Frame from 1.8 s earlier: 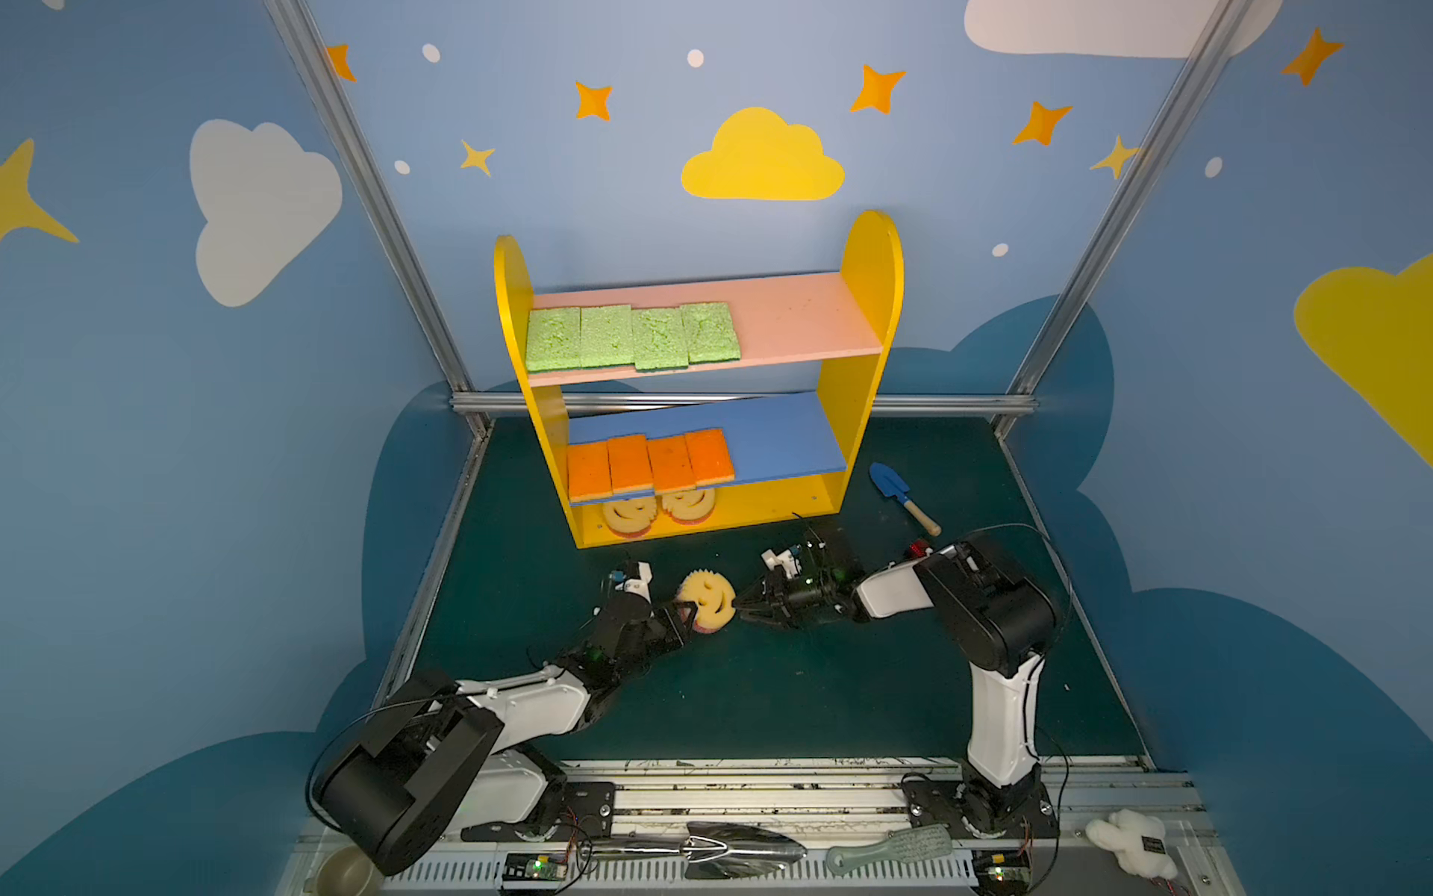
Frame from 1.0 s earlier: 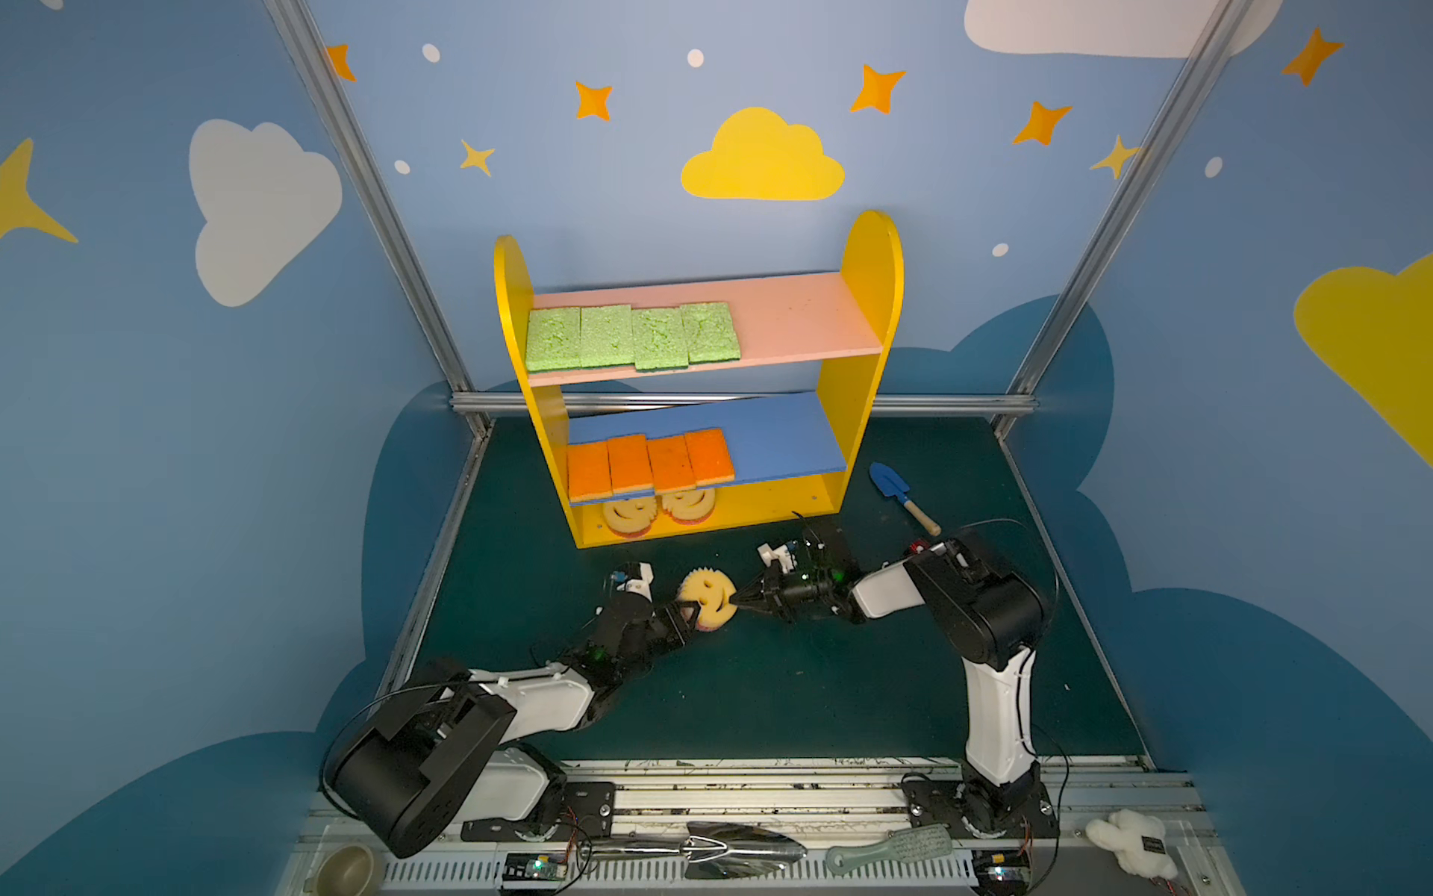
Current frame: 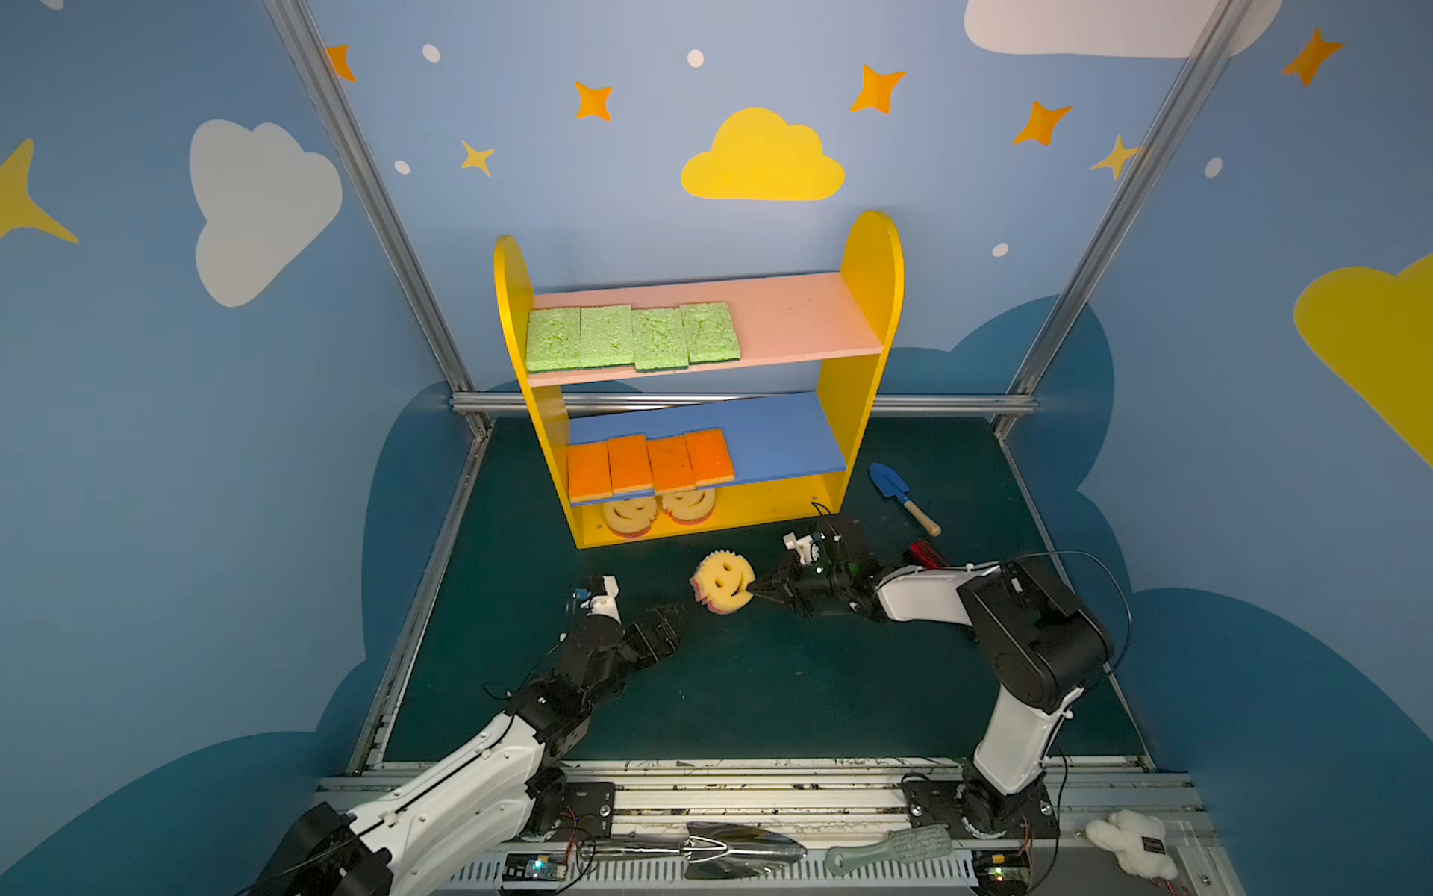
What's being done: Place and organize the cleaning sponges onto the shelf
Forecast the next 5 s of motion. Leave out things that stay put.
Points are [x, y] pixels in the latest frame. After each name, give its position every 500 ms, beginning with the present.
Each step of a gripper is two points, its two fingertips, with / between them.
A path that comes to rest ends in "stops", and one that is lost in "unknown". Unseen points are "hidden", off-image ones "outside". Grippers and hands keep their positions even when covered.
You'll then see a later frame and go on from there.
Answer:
round yellow smiley sponge: [723, 582] [736, 554] [744, 518] [747, 494] stops
robot's left gripper: [641, 627]/[681, 609] [634, 627]/[674, 609] [628, 624]/[668, 607] [621, 630]/[660, 610] [617, 629]/[657, 609] [615, 629]/[655, 609] [614, 625]/[653, 605] [607, 631]/[645, 609] [596, 640]/[635, 617] [576, 627]/[623, 603] [569, 577]/[625, 564]
robot's right gripper: [748, 589]/[749, 589] [762, 568]/[762, 569] [760, 533]/[760, 534] [763, 511]/[764, 511] [760, 499]/[760, 500] [759, 496]/[761, 502] [757, 495]/[760, 510] [760, 500]/[766, 515] [795, 531]/[804, 544] [891, 560]/[930, 571] [930, 576]/[980, 590]

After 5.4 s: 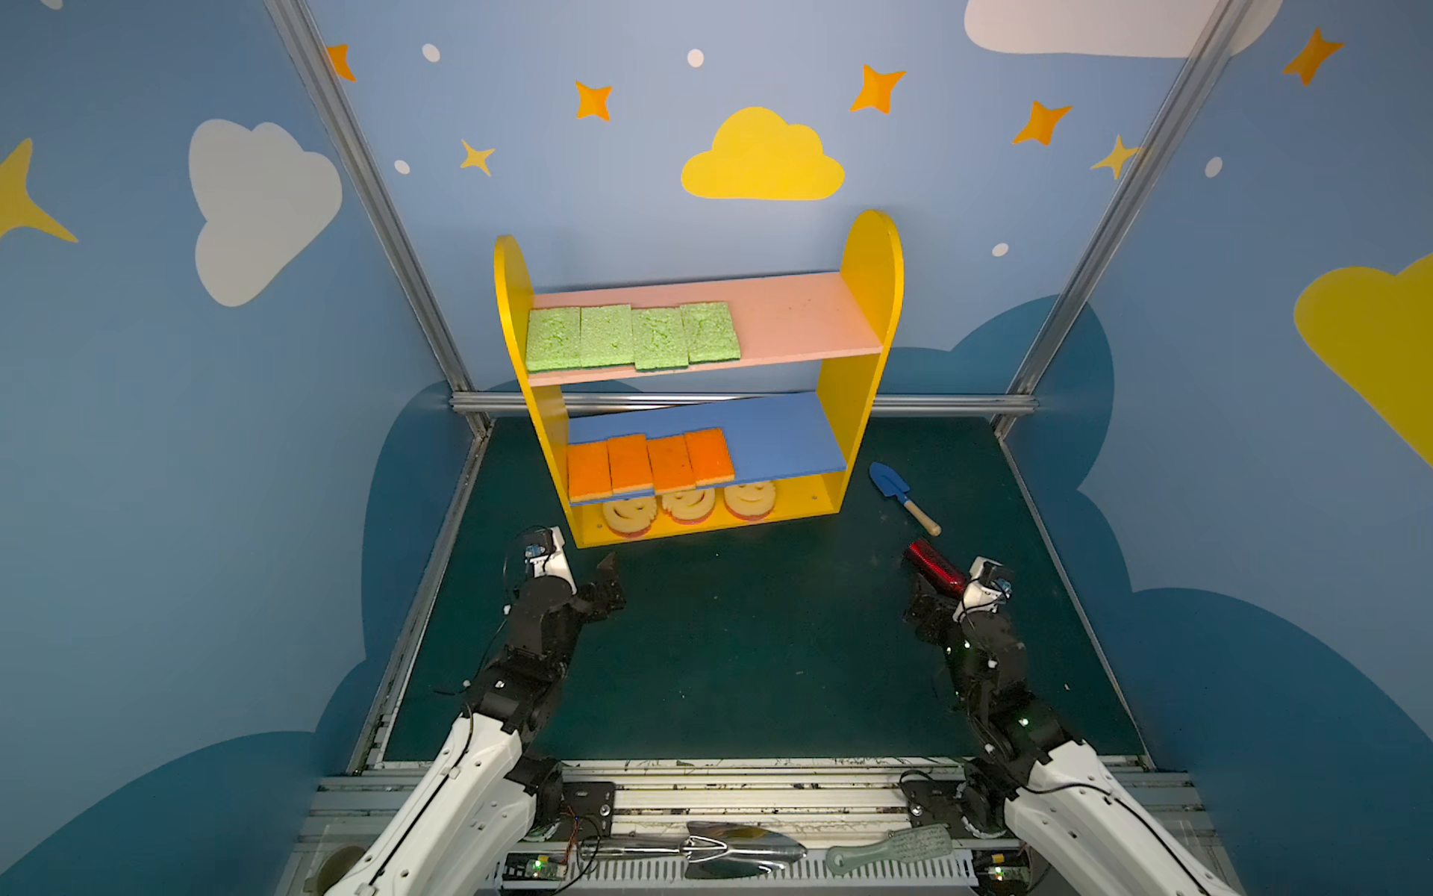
robot's left gripper: [555, 567]/[612, 556] [547, 534]/[603, 525] [519, 544]/[576, 535] [531, 533]/[584, 523] [531, 535]/[583, 526] [539, 557]/[594, 553] [562, 555]/[616, 561] [553, 535]/[605, 537] stops
robot's right gripper: [920, 577]/[972, 592] [919, 557]/[975, 567] [915, 526]/[971, 536] [928, 536]/[984, 551] [929, 529]/[985, 544] [929, 529]/[984, 544] [938, 542]/[993, 560] [942, 549]/[996, 567] [921, 552]/[971, 558] [910, 540]/[957, 544] [908, 542]/[955, 545]

